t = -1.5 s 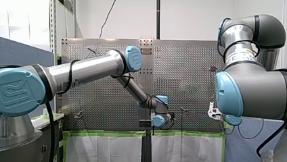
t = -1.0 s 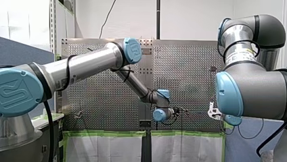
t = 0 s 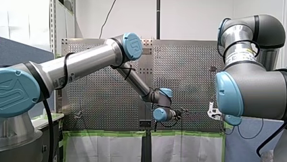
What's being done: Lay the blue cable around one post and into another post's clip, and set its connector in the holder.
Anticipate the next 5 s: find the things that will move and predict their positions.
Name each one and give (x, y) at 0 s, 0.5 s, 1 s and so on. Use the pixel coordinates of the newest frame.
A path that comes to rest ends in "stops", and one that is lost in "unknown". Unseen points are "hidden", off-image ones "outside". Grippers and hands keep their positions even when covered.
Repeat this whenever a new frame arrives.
robot's left gripper: (180, 116) (181, 116) (181, 116) (180, 116) (179, 111) (175, 100) (170, 89) (165, 81) (156, 73) (145, 64) (137, 66)

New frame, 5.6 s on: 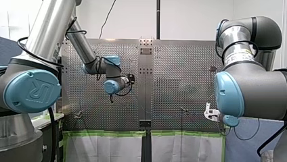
blue cable: (134, 99) (134, 99) (134, 99) (134, 99) (134, 99) (134, 98) (136, 95) (137, 91) (139, 87) (140, 84) (141, 87)
robot's left gripper: (134, 78) (131, 83) (128, 89) (123, 109) (129, 115) (131, 104) stops
robot's right gripper: (216, 114) (215, 114) (214, 114) (215, 113) (214, 113) (214, 108) (209, 100) (205, 95) (202, 85) (204, 69) (211, 55)

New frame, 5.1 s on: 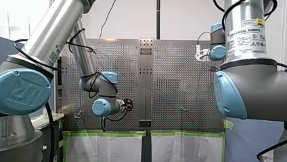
robot's right gripper: (212, 56) (215, 68) (216, 68) (214, 71) (212, 69) (215, 69) (214, 71) (213, 70) (214, 70) (214, 68) (216, 69)

